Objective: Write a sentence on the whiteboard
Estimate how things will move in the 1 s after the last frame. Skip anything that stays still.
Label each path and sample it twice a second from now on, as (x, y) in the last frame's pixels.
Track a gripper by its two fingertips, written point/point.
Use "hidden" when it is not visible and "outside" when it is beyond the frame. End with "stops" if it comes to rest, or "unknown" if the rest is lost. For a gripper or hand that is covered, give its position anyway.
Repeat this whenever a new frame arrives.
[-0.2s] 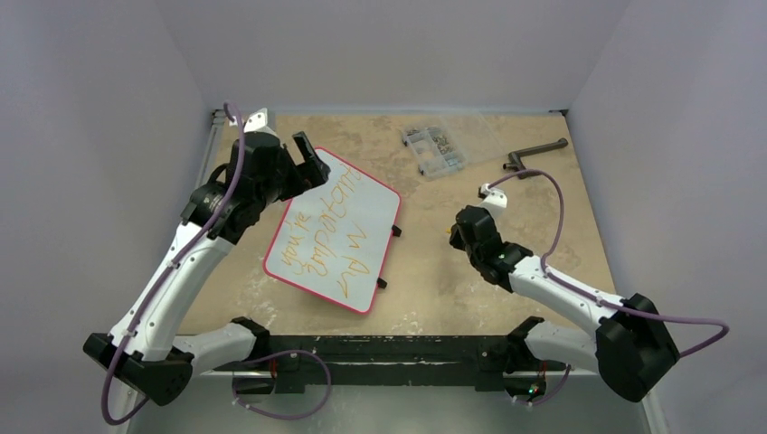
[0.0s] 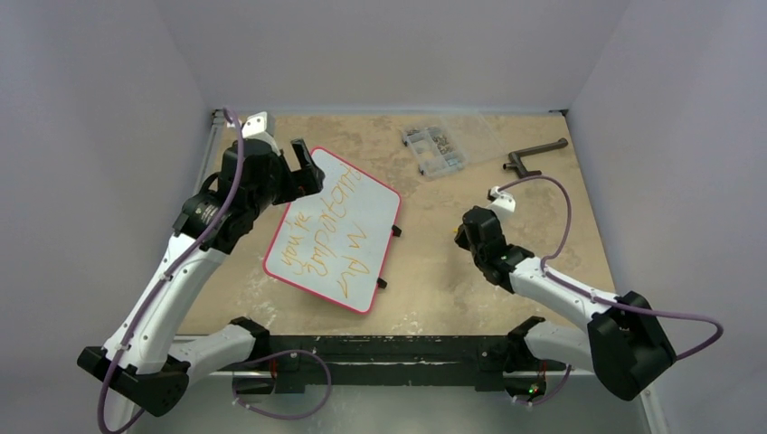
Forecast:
robot's left gripper: (286, 183)/(322, 174) (277, 189)/(315, 185) (259, 195)/(299, 194)
robot's right gripper: (460, 226)/(463, 227) (454, 218)/(481, 233) (456, 189)/(486, 197)

